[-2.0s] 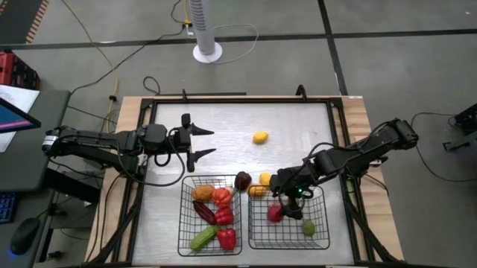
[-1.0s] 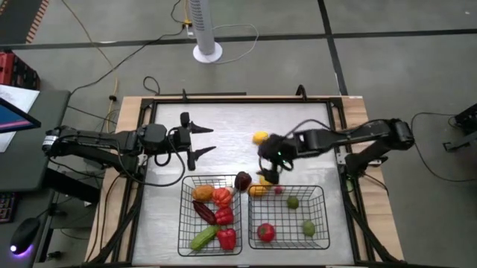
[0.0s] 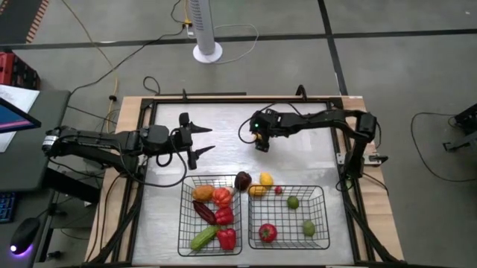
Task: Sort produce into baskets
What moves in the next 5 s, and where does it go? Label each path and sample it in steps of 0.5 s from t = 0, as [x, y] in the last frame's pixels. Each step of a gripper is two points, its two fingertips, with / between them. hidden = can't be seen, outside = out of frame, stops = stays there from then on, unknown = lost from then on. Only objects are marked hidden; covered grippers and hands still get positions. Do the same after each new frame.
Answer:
yellow lemon: [260, 138] [262, 136] [268, 154] [276, 185] [277, 207] [278, 211] stops
yellow lemon: [266, 180] [266, 180] [266, 180] [266, 180] [266, 180] [266, 180] [266, 180] [267, 177] [271, 167] [267, 179] [260, 202]
robot's left gripper: [212, 131]/[215, 145] [212, 130]/[215, 145] [212, 130]/[215, 144] [212, 130]/[215, 144] [212, 130]/[215, 144] [212, 130]/[215, 144] [211, 131]/[214, 146] [212, 131]/[215, 145] [212, 130]/[215, 145] [215, 145]/[212, 162] [230, 146]/[230, 158]
robot's right gripper: [256, 140]/[261, 124] [261, 136]/[265, 125] [266, 142]/[270, 131] [281, 205]/[280, 191] [278, 202]/[280, 182] [267, 180]/[273, 166] [263, 181]/[272, 169] [265, 184]/[274, 171] [268, 178]/[275, 169] [261, 172]/[266, 161] [266, 212]/[270, 196]

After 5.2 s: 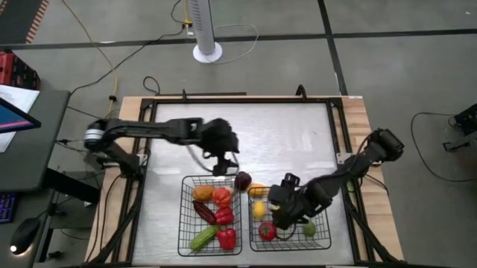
dark red apple: [243, 181] [243, 181] [243, 181] [243, 181] [243, 172] [242, 163] hidden hidden hidden hidden hidden
robot's left gripper: [238, 152]/[237, 164] [247, 154]/[245, 163] [253, 159]/[247, 168] [255, 165]/[248, 174] [253, 168]/[244, 179] [254, 147]/[247, 161] [243, 146]/[237, 158] [244, 133]/[240, 145] [240, 108]/[242, 120] [247, 109]/[248, 122] [240, 98]/[241, 111]
robot's right gripper: [269, 210]/[275, 191] [279, 183]/[285, 166] [286, 151]/[295, 135] [288, 149]/[296, 134] [287, 149]/[296, 135] stops

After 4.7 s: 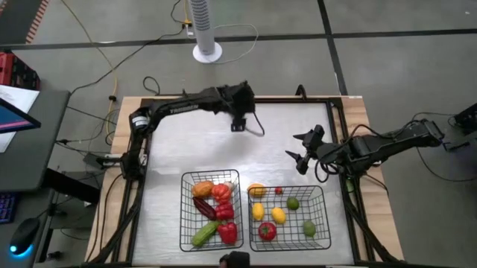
dark red apple: hidden hidden [239, 112] [241, 109] [240, 111] [239, 115] [239, 116] [246, 123] [255, 132] [264, 145] [273, 162]
robot's left gripper: [245, 105]/[245, 119] [239, 99]/[240, 112] [240, 125]/[240, 137] [215, 126]/[218, 138] [211, 122]/[214, 134] [211, 122]/[215, 134] [210, 123]/[214, 136] stops
robot's right gripper: [285, 151]/[293, 136] [284, 151]/[292, 136] [268, 138]/[275, 124] [239, 124]/[248, 112] [234, 116]/[244, 105] [231, 111]/[242, 102] [231, 114]/[242, 105] [239, 131]/[248, 120] [239, 134]/[247, 121] [249, 138]/[257, 125] [258, 147]/[264, 133]

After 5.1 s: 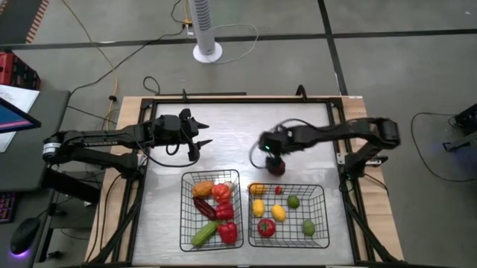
red pomegranate: [266, 228] [266, 229] [267, 227] [270, 221] [272, 218] [273, 224] [274, 235] stops
dark red apple: [276, 167] [271, 171] [271, 172] [271, 172] [271, 172] [271, 172] [271, 172] [271, 174] [280, 175] [283, 171] [286, 167]
robot's right gripper: [265, 158]/[270, 142] [271, 175]/[275, 160] [263, 174]/[267, 159] [263, 176]/[266, 161] [263, 177]/[267, 162] [262, 175]/[266, 160] [263, 167]/[268, 151] [265, 173]/[268, 157] [272, 176]/[275, 161] [275, 173]/[279, 158] [276, 170]/[282, 153]

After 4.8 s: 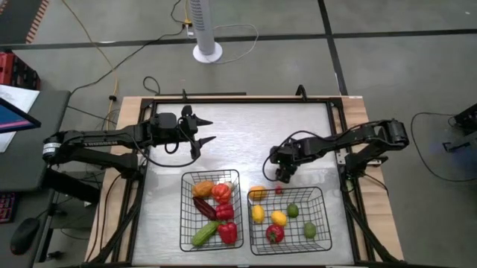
yellow lemon: [278, 218] [278, 218] [278, 218] [278, 218] [278, 218] [278, 218] [279, 219] [282, 221] [284, 223] stops
dark red apple: [285, 167] [287, 166] [288, 165] [289, 164] [285, 161] [275, 174] [275, 200] [276, 207] [276, 209] stops
robot's left gripper: [213, 123]/[216, 136] [212, 125]/[215, 137] [212, 125]/[215, 137] [212, 125]/[215, 137] [211, 126]/[213, 139] [204, 133]/[203, 147] [204, 133]/[203, 147] [204, 131]/[203, 144] [201, 126]/[203, 139] [197, 120]/[200, 133] [196, 120]/[200, 133]
robot's right gripper: [276, 172]/[281, 155] [281, 171]/[286, 154] [288, 174]/[293, 158] [288, 171]/[294, 158] [283, 168]/[288, 155] [271, 175]/[275, 160] [275, 203]/[281, 186] [278, 185]/[291, 172] [273, 182]/[289, 174] [275, 193]/[290, 183] [274, 193]/[287, 184]

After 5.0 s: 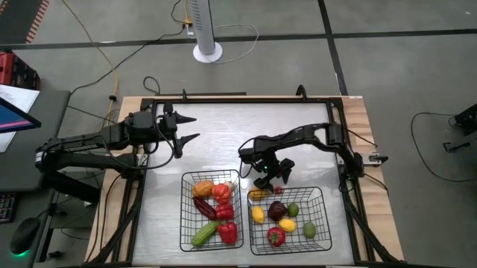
small red strawberry: [279, 191] [279, 191] [279, 191] [278, 185] [273, 170] [281, 181] [283, 212] [294, 233] [296, 238] stops
robot's left gripper: [196, 120]/[200, 133] [196, 120]/[200, 133] [196, 120]/[200, 133] [196, 120]/[200, 133] [195, 120]/[198, 133] [192, 119]/[196, 132] [192, 119]/[196, 132] [192, 119]/[196, 132] [189, 117]/[193, 130] [185, 115]/[189, 128] [185, 115]/[189, 128]
robot's right gripper: [274, 193]/[287, 184] [276, 196]/[286, 186] [276, 194]/[284, 187] [280, 189]/[284, 184] [274, 174]/[279, 169] [277, 185]/[283, 180] [285, 210]/[292, 201] [259, 187]/[269, 180] [254, 188]/[263, 183] [253, 189]/[260, 181] [253, 192]/[258, 183]

